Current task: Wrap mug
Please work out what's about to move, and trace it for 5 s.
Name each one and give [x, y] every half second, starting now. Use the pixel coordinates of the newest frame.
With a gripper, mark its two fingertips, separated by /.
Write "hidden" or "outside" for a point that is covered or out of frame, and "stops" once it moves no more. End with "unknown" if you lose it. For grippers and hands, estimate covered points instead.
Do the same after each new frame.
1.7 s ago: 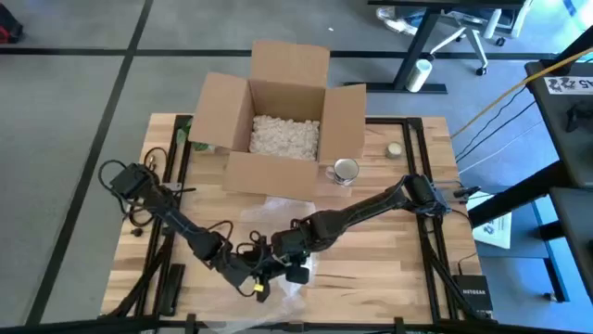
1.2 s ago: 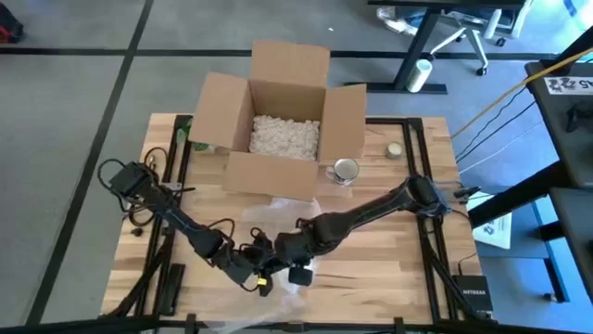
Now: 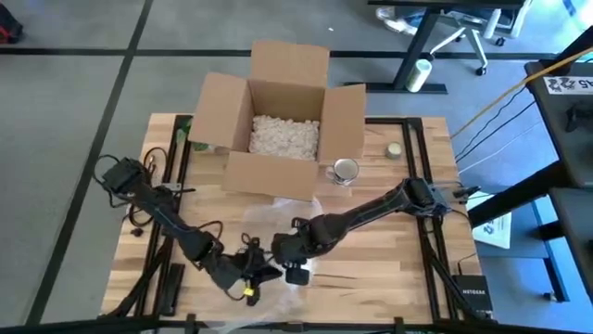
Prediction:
bubble wrap sheet: [271, 263] [271, 263] [271, 263] [273, 261] [276, 259] [278, 257] stops
left gripper: [283, 273]/[283, 276] [282, 268]/[282, 271] [281, 263]/[282, 266] [284, 257]/[284, 260] [284, 257]/[285, 260] [284, 257]/[285, 260] [285, 257]/[285, 260] [285, 257]/[285, 260] [287, 256]/[287, 259] [290, 252]/[290, 255] [294, 247]/[294, 249]
right gripper: [290, 259]/[290, 247] [289, 258]/[289, 246] [288, 257]/[288, 245] [290, 256]/[289, 244] [293, 257]/[293, 243] [294, 258]/[294, 244] [294, 256]/[294, 243] [295, 255]/[295, 241] [296, 253]/[297, 239] stops

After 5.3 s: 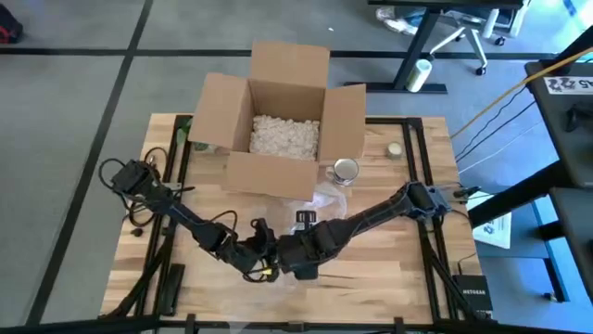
bubble wrap sheet: [282, 252] [283, 251] [284, 250] [284, 250] [284, 249] [285, 248] [286, 247] [290, 246] [293, 245] [290, 246] [288, 247]
pale green mug: [300, 237] [301, 236] [302, 235] [303, 235] [303, 234] [304, 234] [306, 235] [312, 228] [315, 225] [313, 225] [310, 228]
left gripper: [296, 245]/[296, 248] [295, 244]/[295, 247] [294, 244]/[294, 246] [294, 243]/[294, 246] [297, 239]/[297, 242] [300, 239]/[300, 241] [302, 240]/[302, 243] [310, 232]/[309, 235] [313, 228]/[312, 231] [312, 234]/[311, 237] [310, 241]/[309, 244]
right gripper: [300, 247]/[300, 234] [300, 246]/[300, 233] [301, 246]/[301, 233] [301, 246]/[301, 233] [313, 245]/[314, 234] [345, 256]/[346, 249] [385, 271]/[385, 269] [369, 247]/[369, 244] [343, 236]/[343, 233] [323, 238]/[323, 233] [313, 242]/[313, 236]

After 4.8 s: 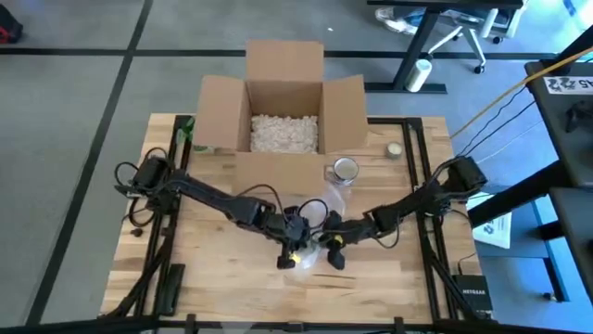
pale green mug: [311, 225] [308, 234] [307, 240] [306, 240] [301, 244] [302, 247] hidden hidden hidden hidden hidden
left gripper: [311, 238]/[310, 240] [308, 246]/[307, 248] [307, 250]/[306, 253] [308, 247]/[306, 253] [293, 244]/[291, 252] [274, 244]/[273, 248] [264, 245]/[264, 247] [261, 248]/[261, 251] [261, 252]/[261, 255] stops
right gripper: [311, 239]/[311, 233] [315, 246]/[315, 240] [319, 250]/[318, 245] [309, 254]/[308, 248] [306, 254]/[305, 248] [300, 260]/[299, 252] [299, 259]/[298, 251] [299, 257]/[299, 250] [298, 256]/[298, 248] [298, 255]/[298, 246] [303, 262]/[302, 249]

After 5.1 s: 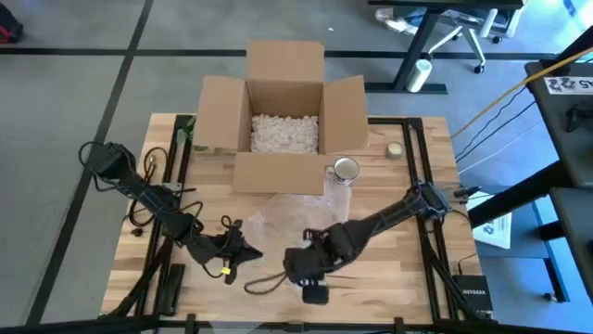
right gripper: [304, 264]/[303, 250] [303, 270]/[302, 254] [300, 265]/[299, 248] [300, 262]/[299, 244] [298, 261]/[297, 243] [300, 259]/[299, 240] stops

